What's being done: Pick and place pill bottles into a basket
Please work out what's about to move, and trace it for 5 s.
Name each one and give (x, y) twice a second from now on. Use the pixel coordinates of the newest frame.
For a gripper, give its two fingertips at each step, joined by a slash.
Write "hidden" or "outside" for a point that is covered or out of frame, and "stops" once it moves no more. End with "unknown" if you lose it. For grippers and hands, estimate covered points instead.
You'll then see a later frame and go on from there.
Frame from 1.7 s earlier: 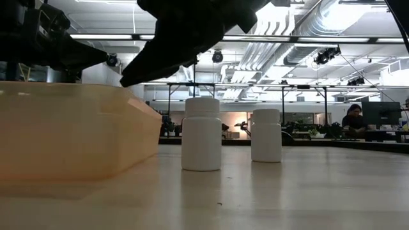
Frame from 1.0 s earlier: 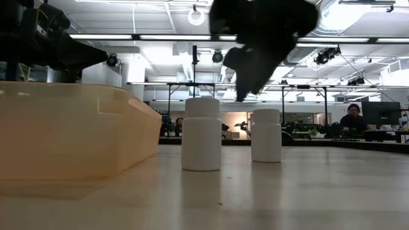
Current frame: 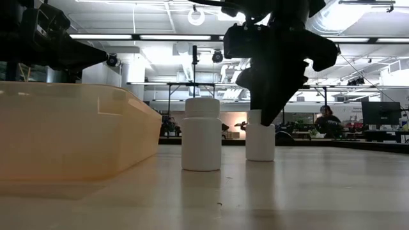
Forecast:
white pill bottle: (260, 135) (207, 103) (155, 70) (123, 63) (123, 95) hidden hidden hidden hidden hidden hidden
robot's right gripper: (263, 125)/(254, 125) (213, 78)/(208, 78) (150, 13)/(146, 19) (125, 47)/(120, 51) (135, 86)/(127, 88) (136, 87)/(128, 89) (172, 43)/(161, 52) (187, 67)/(177, 75) (187, 61)/(177, 68) (194, 49)/(183, 60) (203, 97)/(186, 101)

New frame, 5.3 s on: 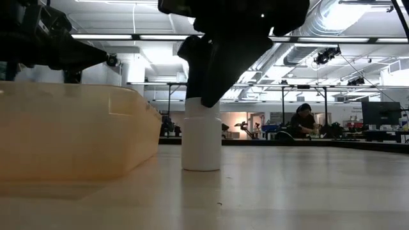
white pill bottle: (201, 135) (201, 131) (168, 80) (106, 62) (97, 79) hidden hidden hidden hidden hidden hidden
robot's right gripper: (207, 107)/(191, 109) (211, 118)/(197, 119) (174, 63)/(167, 68) (104, 8)/(102, 20) (105, 56)/(103, 65) (111, 53)/(112, 64) outside outside (277, 12)/(277, 12) (291, 26)/(291, 26) (306, 35)/(306, 35)

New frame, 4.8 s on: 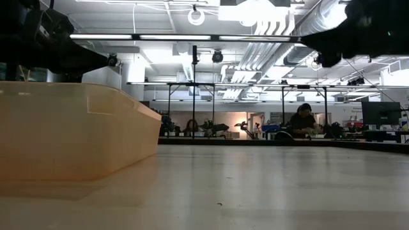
robot's left gripper: (113, 36)/(111, 31) (111, 33)/(108, 27) (111, 28)/(108, 22) (109, 26)/(108, 23) (109, 28)/(107, 26) stops
robot's right gripper: (299, 38)/(299, 38) (304, 45)/(304, 45) (316, 54)/(316, 54) (319, 55)/(319, 55) stops

